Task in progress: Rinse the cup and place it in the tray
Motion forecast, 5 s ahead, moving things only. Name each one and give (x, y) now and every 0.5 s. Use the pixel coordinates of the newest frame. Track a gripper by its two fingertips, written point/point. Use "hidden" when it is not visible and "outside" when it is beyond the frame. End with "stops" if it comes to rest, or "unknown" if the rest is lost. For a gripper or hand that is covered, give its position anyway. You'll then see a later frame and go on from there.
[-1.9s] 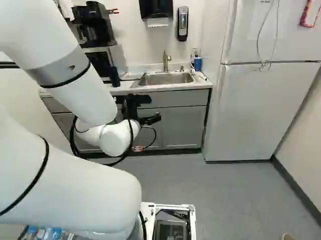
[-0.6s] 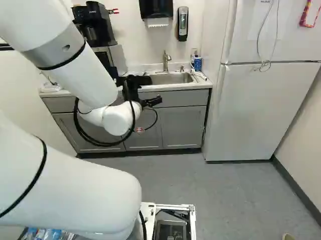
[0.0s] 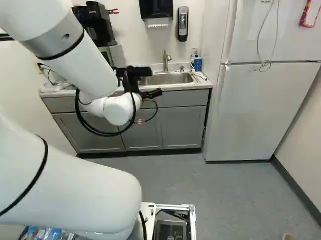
black robot gripper: (123, 91)/(160, 89) (123, 85)/(160, 84) (123, 80)/(160, 80) (123, 76)/(160, 76) (123, 73)/(160, 73) (123, 69)/(160, 69) (123, 65)/(160, 66) (123, 60)/(160, 61) (123, 54)/(160, 56) stops

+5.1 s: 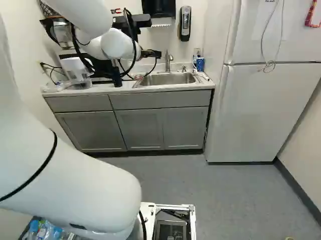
metal faucet handle: (167, 53) (167, 52) (165, 53) (163, 53) (163, 53) (168, 54) (172, 55) (177, 55) stops

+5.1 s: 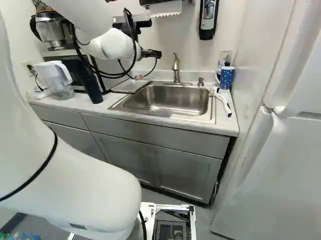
black robot gripper: (123, 52)/(160, 53) (125, 52)/(161, 53) (128, 52)/(163, 53) (132, 51)/(166, 53) (136, 51)/(167, 52) (140, 51)/(169, 53) (144, 52)/(171, 53) (147, 52)/(173, 53) (149, 52)/(176, 53) (151, 50)/(177, 51) (151, 47)/(177, 49)

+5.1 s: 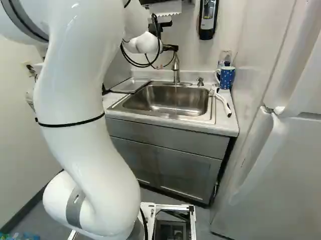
black robot gripper: (151, 47)/(177, 48) (152, 47)/(177, 48) (153, 47)/(178, 48) (149, 47)/(175, 48) (143, 47)/(171, 49) (137, 52)/(168, 53) (135, 60)/(166, 61) (135, 68)/(165, 69) (135, 72)/(165, 74) (136, 76)/(165, 77) (138, 78)/(166, 79)

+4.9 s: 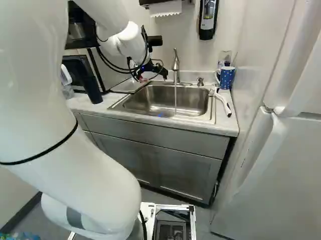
black robot gripper: (137, 78)/(165, 79) (140, 79)/(168, 80) (143, 80)/(172, 81) (148, 81)/(176, 82) (149, 82)/(177, 83) (148, 82)/(176, 83) (141, 82)/(170, 83) (132, 82)/(161, 83) (122, 83)/(153, 84) (113, 83)/(144, 84) (105, 83)/(135, 84)

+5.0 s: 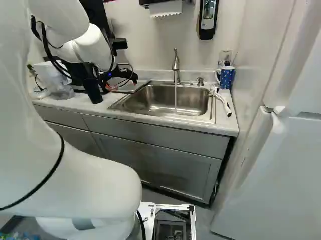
black robot gripper: (105, 83)/(135, 84) (96, 83)/(127, 84) (87, 83)/(118, 84) (79, 83)/(110, 84) (75, 83)/(106, 84) (75, 82)/(105, 84) (74, 82)/(105, 83) (75, 81)/(104, 83) (76, 81)/(105, 82) (78, 81)/(106, 82) (80, 81)/(107, 83)

